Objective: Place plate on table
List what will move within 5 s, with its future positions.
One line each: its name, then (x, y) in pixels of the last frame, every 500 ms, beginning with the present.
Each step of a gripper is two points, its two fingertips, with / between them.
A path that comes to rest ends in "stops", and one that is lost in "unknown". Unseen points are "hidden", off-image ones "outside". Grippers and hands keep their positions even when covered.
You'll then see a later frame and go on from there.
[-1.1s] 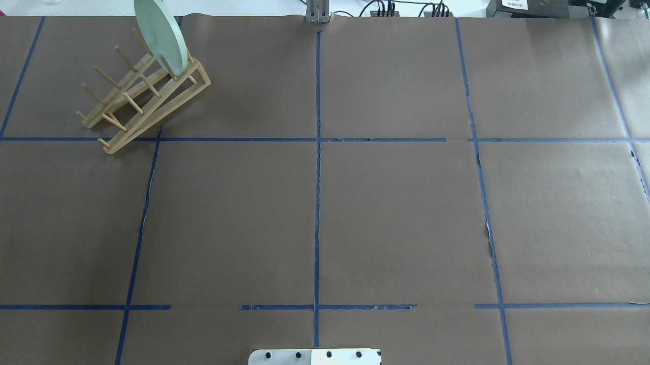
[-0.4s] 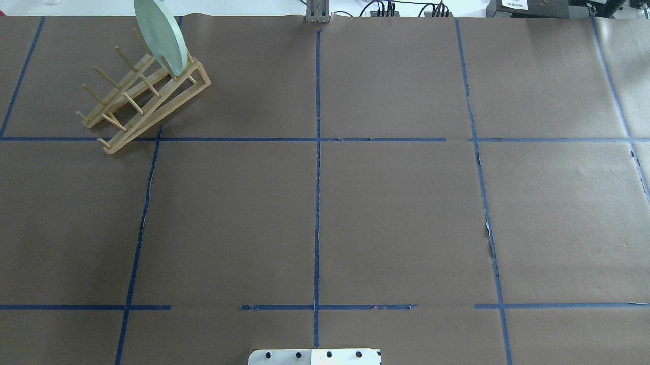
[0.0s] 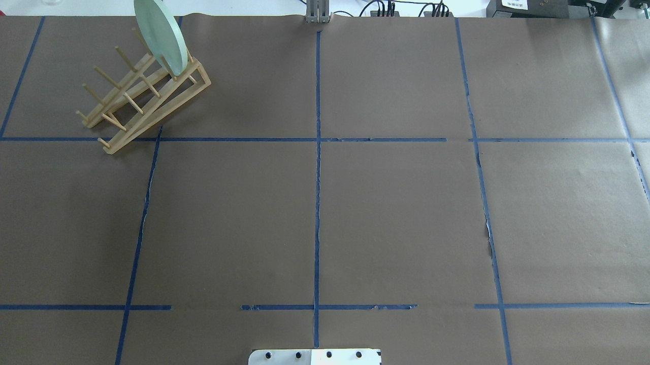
pale green plate: (160, 33) (160, 33) (160, 33) (160, 33) (160, 33) (164, 29) (163, 12) (199, 41) (230, 126) (211, 194) (216, 208)
black robot gripper: outside (0, 63)/(8, 35) (74, 46)/(100, 21) (139, 19)/(155, 0) (152, 11)/(164, 0) (151, 3)/(157, 0) outside outside (237, 99)/(243, 96) (233, 169)/(237, 172) (238, 181)/(243, 186)

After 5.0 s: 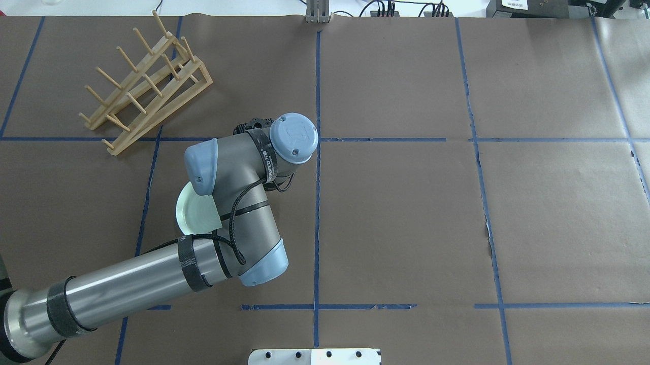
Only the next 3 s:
black robot gripper: (239, 182)/(243, 187) (213, 146)/(232, 156) (142, 84)/(145, 61) outside outside outside outside

